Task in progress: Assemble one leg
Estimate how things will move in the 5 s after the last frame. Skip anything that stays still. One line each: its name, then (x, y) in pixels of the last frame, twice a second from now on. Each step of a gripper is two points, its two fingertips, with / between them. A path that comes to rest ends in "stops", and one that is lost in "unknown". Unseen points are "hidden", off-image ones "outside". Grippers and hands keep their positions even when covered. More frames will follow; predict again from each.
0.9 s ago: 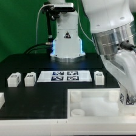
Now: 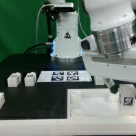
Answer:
gripper: (116, 94)/outside (110, 100)/outside (118, 99)/(131, 98) (117, 97)/(126, 101) (120, 95)/(122, 101) (118, 92)/(134, 101) (114, 95)/outside (115, 98)/outside (126, 96)/outside (131, 96)/(135, 101) (132, 95)/(134, 102)

